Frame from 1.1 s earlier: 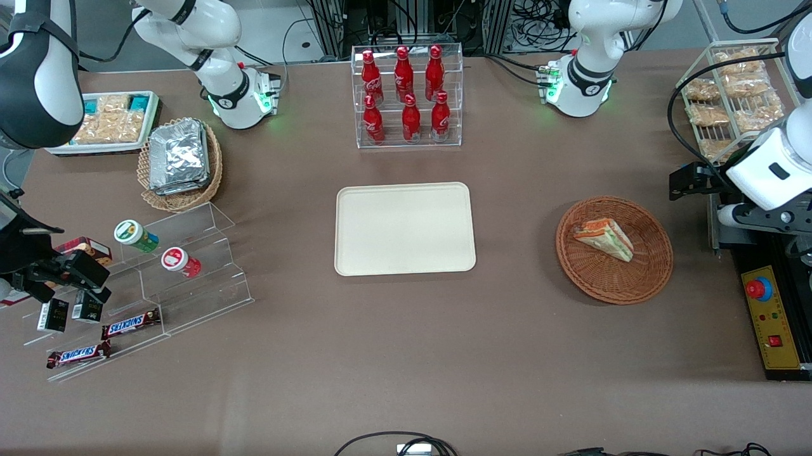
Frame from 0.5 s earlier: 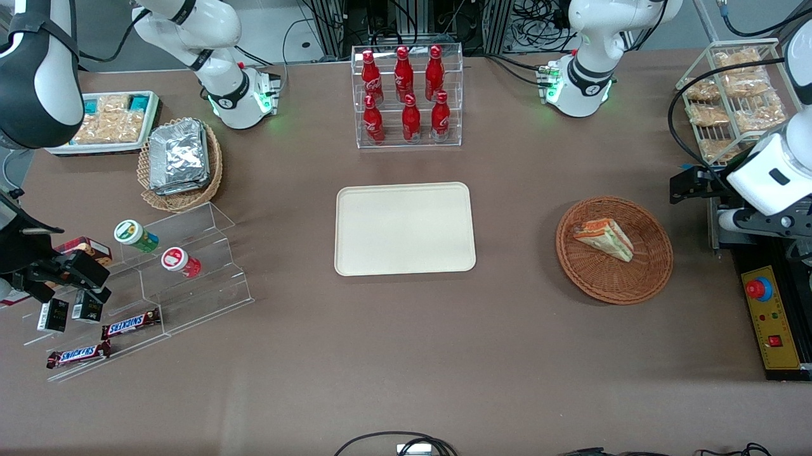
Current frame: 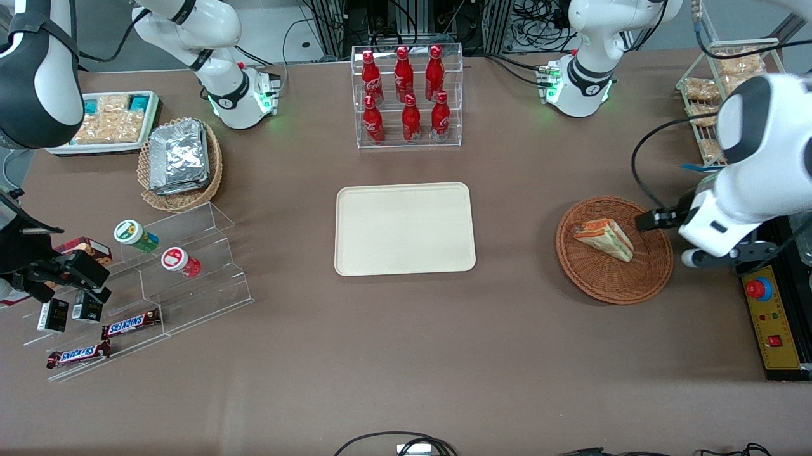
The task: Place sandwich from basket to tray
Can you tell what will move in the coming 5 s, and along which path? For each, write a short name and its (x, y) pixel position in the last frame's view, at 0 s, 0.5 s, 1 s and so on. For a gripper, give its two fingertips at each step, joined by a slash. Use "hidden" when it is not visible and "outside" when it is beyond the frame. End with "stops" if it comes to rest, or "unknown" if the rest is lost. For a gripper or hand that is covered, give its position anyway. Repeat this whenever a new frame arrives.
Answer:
wrapped triangular sandwich: (605, 237) (605, 237) (605, 237) (605, 237) (605, 237) (605, 237) (606, 237) (605, 242) (602, 249) (598, 256) (553, 251)
gripper: (643, 227)/(688, 221) (617, 246)/(648, 224) (601, 245)/(624, 219) (598, 245)/(616, 218) (596, 242)/(614, 215) (596, 246)/(611, 219) (595, 245)/(607, 224) (604, 241)/(609, 231) (627, 240)/(631, 234) (601, 251)/(606, 245) (533, 247)/(541, 244)

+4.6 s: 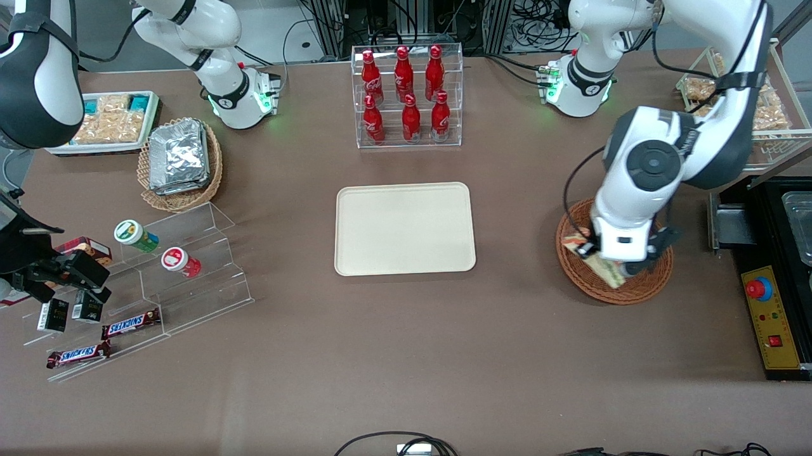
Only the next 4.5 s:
wrapped triangular sandwich: (598, 257) (543, 249) (488, 241) (442, 234) (441, 230) (439, 226) stops
gripper: (590, 251)/(596, 246) (521, 245)/(529, 242) (462, 226)/(470, 225) (437, 218)/(444, 219) (434, 214)/(441, 215) (427, 217)/(456, 216) (469, 253)/(504, 241) (527, 265)/(564, 246) (583, 250)/(626, 234) (657, 209)/(707, 202)

